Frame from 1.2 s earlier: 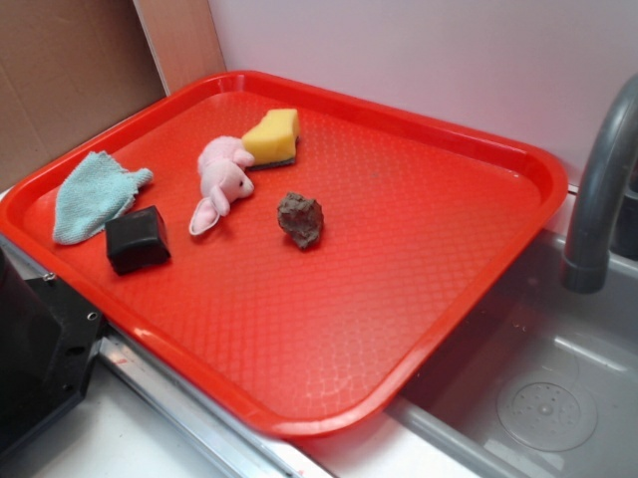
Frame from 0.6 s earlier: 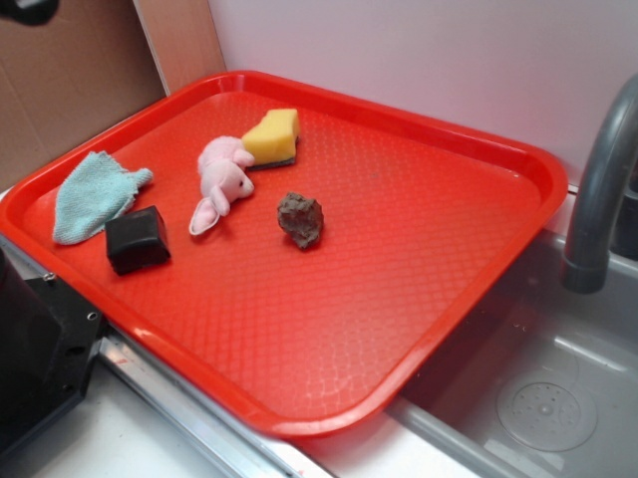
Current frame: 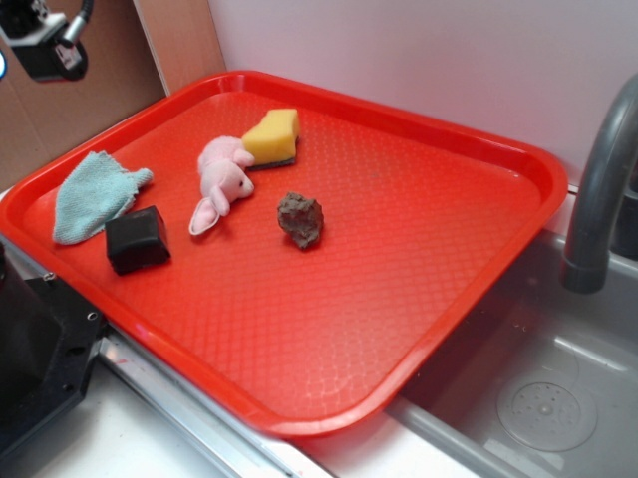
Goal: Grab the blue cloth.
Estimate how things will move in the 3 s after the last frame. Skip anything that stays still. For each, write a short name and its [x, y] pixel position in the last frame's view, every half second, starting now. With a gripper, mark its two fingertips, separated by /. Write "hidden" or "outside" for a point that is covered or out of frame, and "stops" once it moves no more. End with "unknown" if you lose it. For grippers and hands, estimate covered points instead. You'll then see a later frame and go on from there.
blue cloth: [97, 196] [97, 196] [102, 199] [106, 200] [104, 195] [97, 158] [102, 82]
robot's right gripper: outside/[60, 68] [18, 136]/[84, 137] [70, 201]/[126, 199] [89, 202]/[142, 204] [104, 209]/[135, 210] [104, 151]/[124, 152] [107, 32]/[129, 31]

